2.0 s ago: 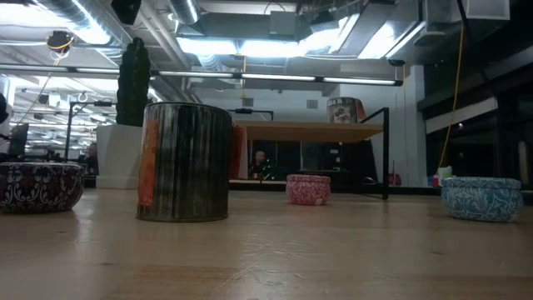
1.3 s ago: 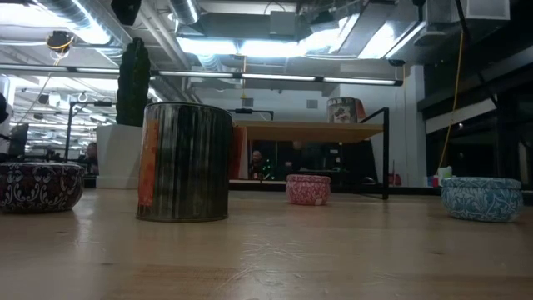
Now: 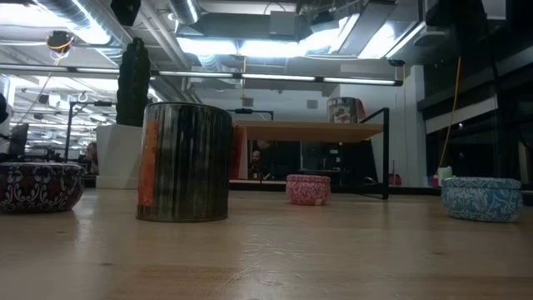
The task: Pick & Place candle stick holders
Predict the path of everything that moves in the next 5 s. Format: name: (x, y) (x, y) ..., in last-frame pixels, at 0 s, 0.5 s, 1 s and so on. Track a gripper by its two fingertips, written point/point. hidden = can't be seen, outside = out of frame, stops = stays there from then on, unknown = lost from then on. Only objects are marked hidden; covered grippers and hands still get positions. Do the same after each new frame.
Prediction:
robot's right gripper: (517, 37)/(467, 62) (519, 33)/(471, 61) (516, 25)/(470, 59) (510, 12)/(463, 57) outside/(445, 32) outside/(455, 29) outside/(459, 24) outside/(478, 33) outside/(528, 57) outside outside

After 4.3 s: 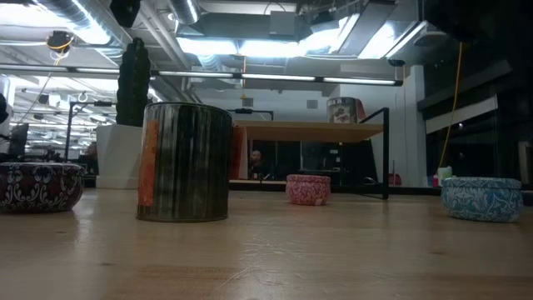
clear glass candlestick holder: hidden hidden hidden hidden hidden hidden hidden (528, 142) (469, 112) (408, 81) (347, 49)
robot's right gripper: outside outside outside outside outside outside outside outside (475, 88)/(436, 100) (388, 59)/(372, 72) (348, 25)/(344, 40)

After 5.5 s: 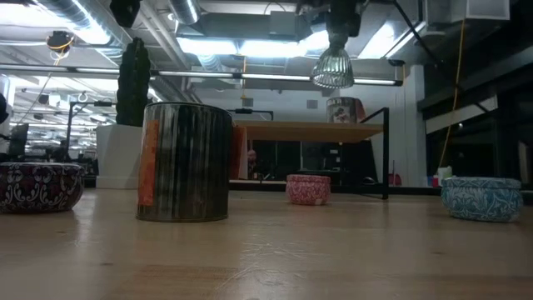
clear glass candlestick holder: (335, 55) (330, 64) (325, 72) (320, 70) (316, 53) (306, 60) (297, 83) (293, 100) (291, 106) (291, 108) (290, 110)
robot's right gripper: (334, 37)/(335, 50) (326, 59)/(331, 68) (323, 63)/(330, 71) (315, 63)/(323, 72) (313, 38)/(321, 47) (305, 43)/(313, 52) (294, 72)/(303, 79) (290, 89)/(298, 95) (289, 95)/(296, 99) (289, 100)/(295, 104) (289, 102)/(295, 106)

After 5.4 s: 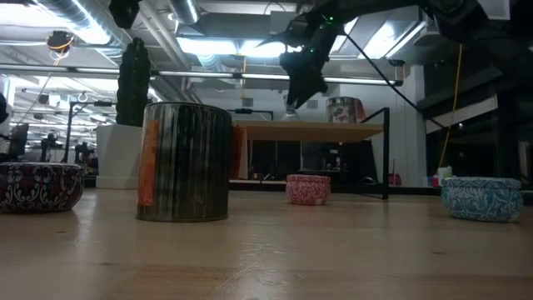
robot's right gripper: (290, 104)/(296, 108) (288, 103)/(294, 107) (286, 101)/(292, 106) (288, 101)/(294, 106) (302, 88)/(308, 92) (310, 71)/(315, 76) (313, 60)/(316, 67) (325, 17)/(327, 27) outside outside outside

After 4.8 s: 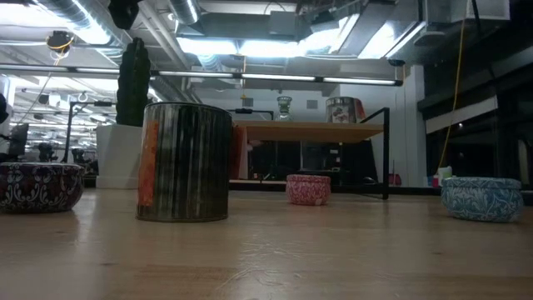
robot's left gripper: outside outside outside outside outside (168, 4)/outside stops
robot's right gripper: outside outside outside outside outside outside outside outside (425, 21)/(425, 21) (442, 33)/(441, 33) (478, 74)/(478, 74)

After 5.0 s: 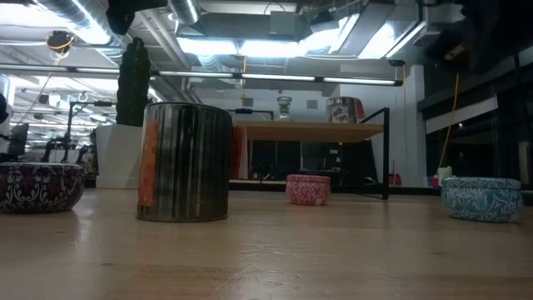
robot's right gripper: (478, 74)/(478, 74) (510, 103)/(497, 108) outside/(482, 124) outside/(472, 147) (531, 138)/(461, 157) (504, 141)/(444, 158) (504, 140)/(443, 158) (509, 176)/(446, 183) (519, 203)/(452, 201) (512, 200)/(448, 199) (509, 200)/(453, 200)

